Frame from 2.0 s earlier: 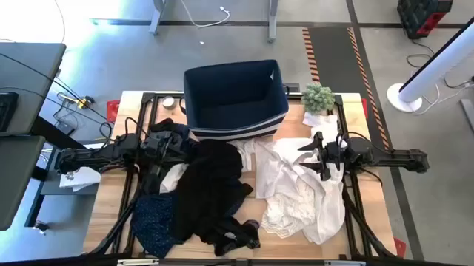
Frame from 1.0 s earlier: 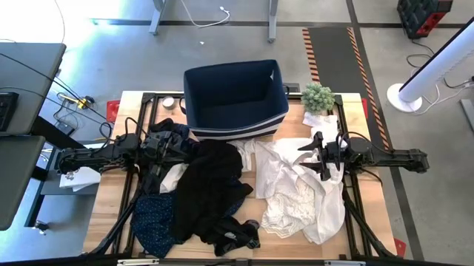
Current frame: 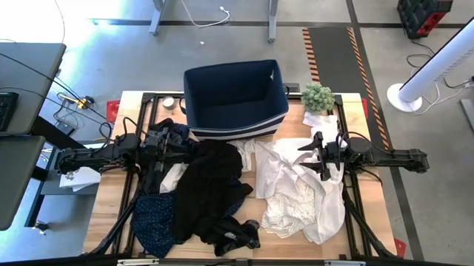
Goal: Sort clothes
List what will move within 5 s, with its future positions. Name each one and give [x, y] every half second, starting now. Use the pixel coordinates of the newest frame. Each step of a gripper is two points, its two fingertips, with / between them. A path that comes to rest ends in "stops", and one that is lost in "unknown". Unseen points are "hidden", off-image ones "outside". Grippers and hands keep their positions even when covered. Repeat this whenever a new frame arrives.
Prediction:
white shirt: [307, 176] [307, 176] [307, 176] [307, 176] [307, 176] [307, 176] [307, 176] [301, 172] [293, 163] [294, 157] [282, 133]
cream knitted cloth: [289, 210] [289, 210] [289, 210] [289, 210] [289, 210] [289, 210] [289, 210] [282, 203] [272, 183] [271, 172] hidden
left gripper: [190, 155]/[190, 143] [190, 146]/[189, 137] [189, 139]/[186, 131] stops
right gripper: [298, 149]/[299, 164] [313, 137]/[314, 147] [329, 122]/[327, 128] [316, 126]/[314, 133] [295, 139]/[290, 150] [284, 149]/[288, 166] [289, 156]/[292, 164] [289, 153]/[291, 157] [289, 140]/[290, 144] [295, 136]/[296, 140] [298, 95]/[298, 99]

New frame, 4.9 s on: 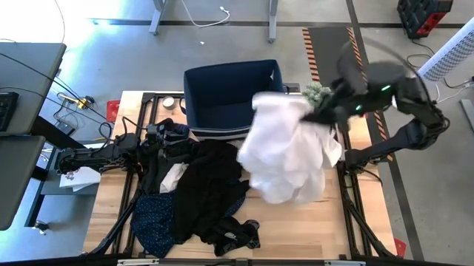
white shirt: [290, 147] [250, 78] [247, 79] [245, 109] [243, 112] [241, 111] [237, 107] [233, 105] stops
right gripper: [300, 117]/[300, 120] [292, 7]/[292, 12] [240, 42]/[240, 46] [228, 87]/[233, 93] [242, 89]/[248, 99] [253, 114]/[260, 125] [252, 130]/[261, 139] [247, 134]/[254, 141] [242, 137]/[247, 142] [238, 140]/[240, 144] [231, 119]/[233, 123]

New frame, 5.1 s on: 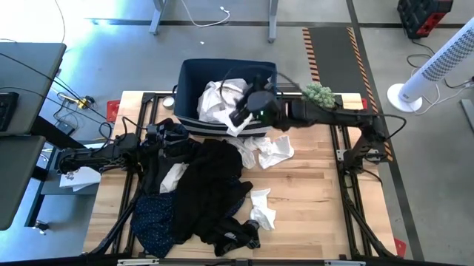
right gripper: [230, 115]/[231, 119] [231, 117]/[234, 124] [233, 118]/[237, 129] [242, 109]/[242, 121] [237, 97]/[240, 108] [224, 96]/[228, 104] [225, 97]/[230, 105] [247, 110]/[253, 121] [265, 154]/[273, 168] [258, 190]/[267, 204] [263, 200]/[266, 205]

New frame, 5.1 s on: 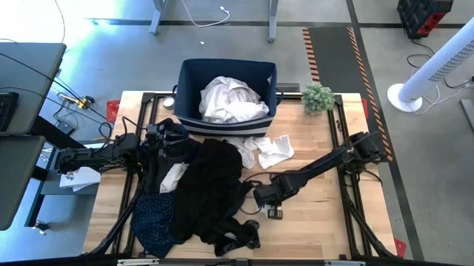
white sock: [264, 203] [250, 151] [253, 120] [256, 95] stops
white sock: [276, 152] [276, 152] [276, 152] [276, 152] [276, 152] [276, 152] [281, 164] [270, 135] [261, 115] [253, 100] [251, 97]
right gripper: [264, 200]/[267, 204] [257, 146]/[259, 149] [257, 109]/[261, 118] [262, 86]/[266, 99] [285, 121]/[286, 133] [284, 140]/[289, 153] [286, 153]/[289, 158] [277, 134]/[278, 138] [269, 112]/[270, 119] [262, 91]/[264, 103] [277, 130]/[282, 142]

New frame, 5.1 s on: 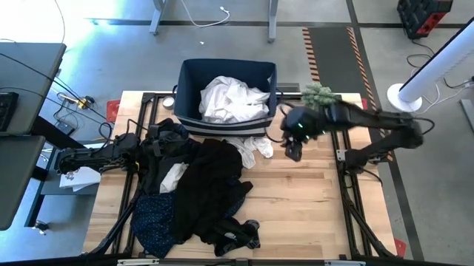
white sock: [259, 146] [259, 146] [259, 146] [259, 148] [257, 131] [250, 71] [255, 91] stops
white sock: [241, 152] [241, 152] [241, 152] [242, 152] [243, 151] [243, 151] [243, 151] [243, 151] [243, 151] [255, 160] [274, 173]
right gripper: [281, 140]/[287, 152] [268, 146]/[267, 159] [264, 147]/[265, 151] [268, 145]/[269, 149] [267, 127]/[267, 132] [252, 67]/[252, 79] [256, 80]/[260, 93] [256, 115]/[258, 128] [256, 151]/[256, 164] [259, 157]/[261, 167] [278, 166]/[280, 169]

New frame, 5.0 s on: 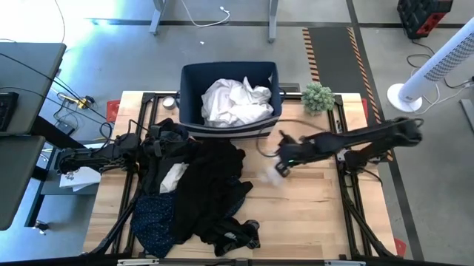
white sock: [274, 173] [283, 149] [260, 79] [259, 83] [260, 88] [249, 85] [242, 94] stops
left gripper: [184, 143]/[183, 136] [184, 143]/[183, 136] [184, 143]/[183, 136] [184, 143]/[183, 136] [184, 143]/[183, 136] [184, 143]/[183, 136] [184, 143]/[183, 136] [185, 144]/[183, 137] [184, 152]/[185, 143] [181, 170]/[187, 158] [180, 183]/[188, 168]
right gripper: [278, 166]/[280, 169] [288, 140]/[289, 143] [264, 66]/[265, 70] [257, 73]/[259, 80] [256, 80]/[258, 86] [250, 79]/[248, 87] [239, 88]/[241, 96] [239, 92]/[243, 100] [248, 92]/[253, 101] [261, 93]/[265, 106] [261, 102]/[265, 115]

